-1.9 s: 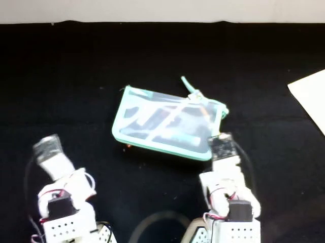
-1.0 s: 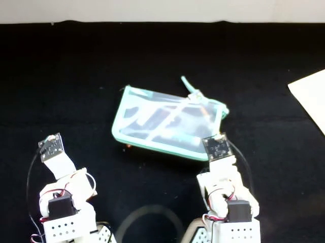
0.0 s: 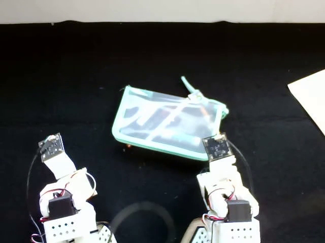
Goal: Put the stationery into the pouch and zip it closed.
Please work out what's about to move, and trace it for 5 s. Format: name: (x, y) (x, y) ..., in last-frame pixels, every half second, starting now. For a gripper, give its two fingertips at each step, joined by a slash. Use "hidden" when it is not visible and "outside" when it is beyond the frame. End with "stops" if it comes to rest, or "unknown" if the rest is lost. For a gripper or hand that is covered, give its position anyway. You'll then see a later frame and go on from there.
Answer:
left gripper: (79, 200)/(85, 198) (79, 200)/(85, 198) (79, 200)/(85, 198) (79, 200)/(85, 198) (79, 200)/(85, 198) (76, 192)/(82, 190) (73, 184)/(79, 182) (62, 159)/(73, 159) (42, 133)/(60, 129) (52, 128)/(78, 123) (63, 158)/(94, 152)
right gripper: (218, 181)/(223, 179) (218, 181)/(223, 179) (218, 181)/(223, 179) (218, 181)/(223, 179) (218, 181)/(223, 179) (216, 175)/(222, 174) (215, 170)/(220, 168) (214, 161)/(220, 159) (222, 149)/(229, 146) (226, 139)/(236, 136) (229, 130)/(247, 129)

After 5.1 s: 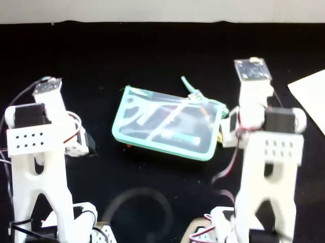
translucent pouch with mint trim: (169, 124) (169, 124) (169, 124) (169, 124) (168, 125) (166, 124) (161, 127) (178, 137) (169, 125) (152, 125) (139, 130)
left gripper: (65, 162)/(96, 156) (69, 166)/(99, 159) (72, 172)/(102, 163) (73, 173)/(103, 164) (73, 173)/(103, 165) (73, 173)/(103, 165) (73, 173)/(103, 165) (71, 168)/(101, 159) (71, 167)/(101, 158) (70, 163)/(101, 155) (62, 154)/(93, 145)
right gripper: (230, 129)/(248, 128) (209, 103)/(229, 99) (187, 98)/(205, 93) (183, 97)/(196, 93) (197, 96)/(202, 95) (205, 68)/(211, 67) (224, 25)/(232, 24) (210, 22)/(221, 21) (166, 21)/(177, 19) (122, 41)/(131, 36) (89, 54)/(97, 47)

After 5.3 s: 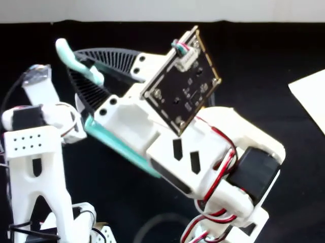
translucent pouch with mint trim: (129, 134) (117, 149) (106, 144) (104, 142) (105, 140) (105, 138) (106, 137) (106, 137) (107, 136) (110, 134) (111, 134)
left gripper: (57, 147)/(88, 139) (49, 126)/(76, 114) (42, 120)/(65, 104) (35, 121)/(56, 103) (45, 126)/(60, 108) (57, 129)/(66, 114) (58, 127)/(66, 114) (59, 126)/(66, 115) (62, 123)/(67, 114) (66, 121)/(71, 113) (64, 122)/(69, 114)
right gripper: (68, 62)/(76, 53) (65, 57)/(73, 49) (69, 51)/(76, 44) (72, 48)/(79, 41) (78, 43)/(85, 36) (84, 39)/(92, 31) (87, 39)/(95, 32) (91, 39)/(99, 32) (106, 40)/(114, 34) (158, 45)/(168, 41) (174, 46)/(183, 42)

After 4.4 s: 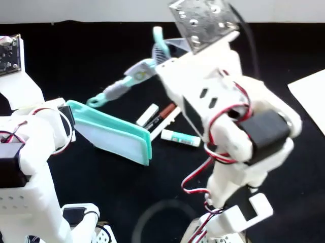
translucent pouch with mint trim: (109, 134) (111, 134) (113, 134) (114, 133) (111, 130) (103, 132) (100, 133) stops
yellow pen: hidden hidden hidden (210, 122) (210, 122) (210, 122) (210, 122) (210, 122) (210, 122) (207, 117) (189, 90)
left gripper: (66, 121)/(71, 112) (65, 122)/(70, 114) (63, 123)/(68, 115) (63, 123)/(68, 114) (64, 120)/(69, 111) (61, 121)/(66, 112) (57, 125)/(62, 116) stops
right gripper: (155, 45)/(165, 41) (171, 46)/(180, 42) (186, 47)/(196, 43) (199, 48)/(209, 45) (206, 50)/(216, 47) (207, 54)/(220, 51) (209, 78)/(235, 74) (205, 107)/(226, 103) (204, 122)/(221, 117) (201, 118)/(215, 113) (183, 88)/(197, 85)

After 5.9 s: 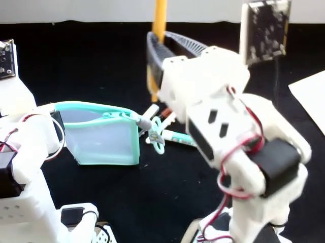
yellow pen: (158, 43) (93, 47) (64, 57) (61, 73) (64, 77) (67, 80) (79, 125) (108, 152) (105, 153) stops
right gripper: (150, 34)/(166, 33) (82, 41)/(98, 37) (54, 55)/(68, 50) (54, 76)/(66, 70) (57, 79)/(69, 73) (60, 83)/(72, 77) (56, 89)/(68, 81) (61, 83)/(76, 75) (222, 62)/(240, 63) (199, 113)/(208, 101) (181, 139)/(188, 122)

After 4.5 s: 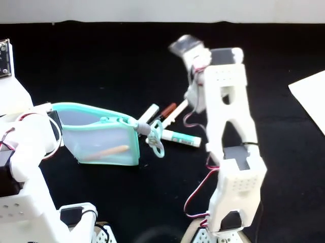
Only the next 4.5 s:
green and white glue stick: (181, 138) (181, 138) (181, 138) (179, 124) (171, 68) (116, 64) (80, 91) (76, 99) (74, 98) (69, 95)
left gripper: (54, 125)/(59, 117) (53, 125)/(57, 117) (48, 126)/(52, 117) (48, 126)/(52, 117) (48, 126)/(52, 117) (48, 126)/(52, 117) (48, 125)/(53, 117) stops
right gripper: (199, 113)/(208, 101) (181, 139)/(188, 122) (180, 143)/(185, 127) (178, 131)/(183, 121) (168, 77)/(180, 73) (106, 74)/(125, 69) (72, 100)/(89, 93) (67, 108)/(84, 100) (66, 106)/(83, 99) (61, 107)/(81, 96)

